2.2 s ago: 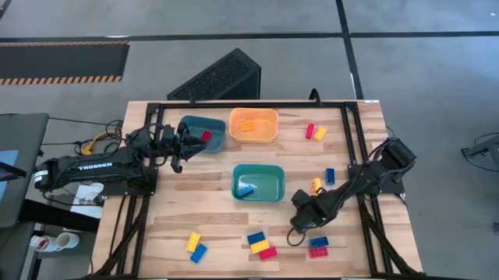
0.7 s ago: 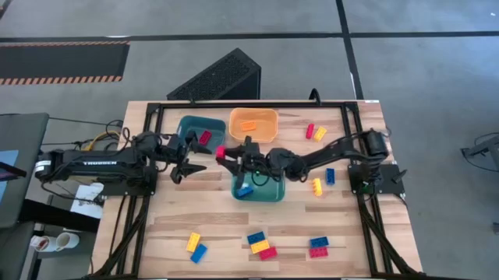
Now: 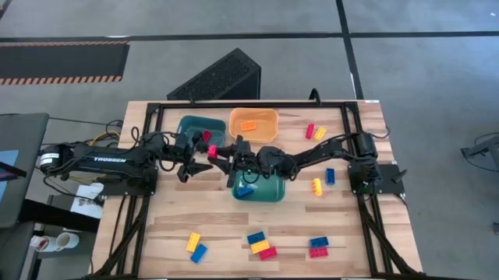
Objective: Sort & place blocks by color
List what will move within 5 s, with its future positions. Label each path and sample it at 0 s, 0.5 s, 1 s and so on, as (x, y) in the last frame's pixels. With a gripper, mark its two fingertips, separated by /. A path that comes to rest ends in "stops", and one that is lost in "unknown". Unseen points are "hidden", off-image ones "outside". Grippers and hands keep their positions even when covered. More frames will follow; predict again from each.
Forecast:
red block: (212, 152) (212, 151) (207, 141) (199, 125) (199, 130) stops
robot's left gripper: (218, 153)/(213, 166) (217, 154)/(215, 162) (215, 148)/(214, 153) (196, 125)/(200, 128) (199, 128)/(205, 136) (194, 147)/(190, 159) (185, 147)/(181, 158) (193, 146)/(191, 156) (195, 146)/(192, 156) stops
robot's right gripper: (208, 158)/(210, 150) (208, 155)/(211, 148) (208, 154)/(213, 144) (209, 155)/(214, 145) (213, 156)/(219, 145) (274, 160)/(286, 153) (301, 188)/(314, 185) (305, 192)/(317, 189) (310, 187)/(322, 186) (308, 190)/(319, 189) (310, 188)/(315, 188)

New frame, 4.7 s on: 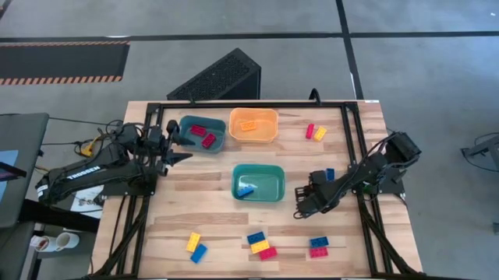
yellow block: hidden hidden hidden (271, 113) hidden (247, 133) stops
robot's right gripper: (310, 189)/(320, 188) (301, 178)/(306, 177) (267, 134)/(270, 133) (261, 119)/(265, 119) (253, 127)/(259, 125) (249, 125)/(258, 122) (261, 161)/(268, 156) (285, 174)/(293, 169) (283, 177)/(290, 173) (294, 153)/(301, 152) (303, 140)/(312, 139)

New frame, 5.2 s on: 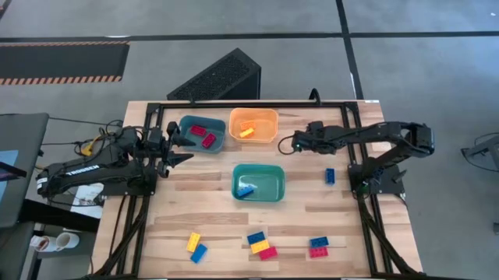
blue block: (330, 177) (330, 177) hidden hidden hidden (330, 177) (330, 177) (330, 177) (330, 177) (326, 179) (320, 184)
robot's right gripper: (308, 141)/(316, 140) (310, 135)/(318, 135) (314, 162)/(322, 160) (323, 168)/(332, 167) (316, 170)/(326, 169) (324, 178)/(336, 179) (323, 176)/(335, 176) (321, 175)/(332, 174) (322, 174)/(341, 173) (317, 177)/(334, 175) (298, 175)/(311, 174)

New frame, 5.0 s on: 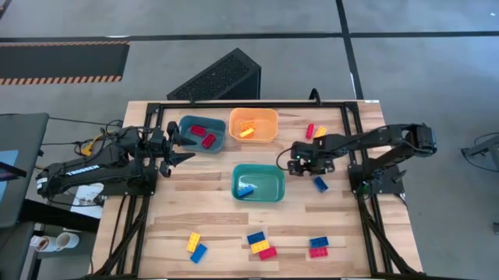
blue block: (320, 184) (320, 184) (320, 184) (319, 185) (310, 183) (274, 172) (254, 173) (242, 177) (229, 187) stops
green bin: (258, 183) (258, 183) (258, 183) (258, 183) (255, 183) (243, 183) (235, 184) stops
blue block: (246, 191) (246, 191) (246, 191) (246, 191) (245, 191) (238, 192) (223, 191) stops
robot's left gripper: (196, 144)/(195, 153) (196, 144)/(195, 153) (197, 144)/(195, 153) (197, 144)/(195, 153) (197, 144)/(195, 153) (197, 143)/(196, 153) (197, 144)/(196, 153) (197, 143)/(196, 152) (200, 144)/(199, 153) (203, 146)/(202, 156) (221, 156)/(219, 164)
robot's right gripper: (298, 175)/(311, 174) (310, 180)/(323, 176) (315, 185)/(327, 181) (309, 190)/(321, 186) (310, 189)/(315, 187) (261, 174)/(265, 172) (247, 176)/(252, 172) (238, 183)/(243, 177) (235, 186)/(240, 177) (230, 192)/(233, 180) (235, 184)/(236, 176)

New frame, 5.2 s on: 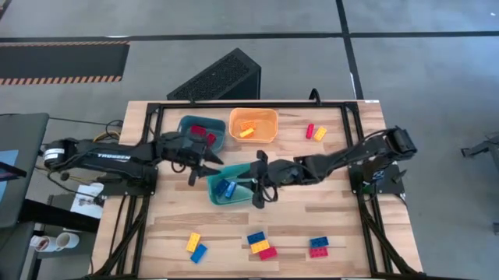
yellow block: (193, 242) (193, 242) (193, 242) (193, 242) (193, 242) (195, 242) (196, 241) (197, 238) (197, 238) (200, 230) (211, 191)
robot's left gripper: (224, 165)/(221, 173) (221, 188)/(217, 197) (203, 217)/(198, 226) (188, 240)/(180, 251) (195, 237)/(187, 253) (199, 235)/(188, 255) (199, 236)/(188, 257) (201, 229)/(191, 250) (201, 227)/(192, 248) (200, 229)/(195, 243) (205, 189)/(205, 204)
robot's right gripper: (236, 184)/(237, 177) (243, 194)/(245, 188) (252, 194)/(255, 189) (250, 198)/(253, 192) stops

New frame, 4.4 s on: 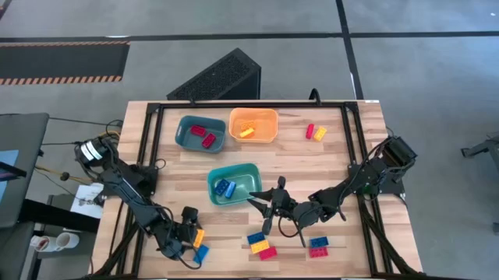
yellow block: (198, 238) (209, 199) (221, 165) (241, 151) (260, 136) (268, 131) stops
robot's left gripper: (201, 228)/(195, 245) (203, 201)/(201, 215) (223, 150)/(224, 166) (239, 124)/(242, 136) (244, 119)/(250, 131) (240, 123)/(238, 138) (207, 170)/(204, 182) (204, 179)/(201, 189) stops
robot's right gripper: (247, 200)/(249, 194) (247, 200)/(250, 194) (247, 198)/(249, 192) (247, 197)/(249, 190) (247, 197)/(249, 191) (248, 197)/(251, 192) (250, 193)/(253, 188) (249, 190)/(252, 185) (248, 172)/(252, 169) (247, 180)/(250, 176) (254, 203)/(257, 198)

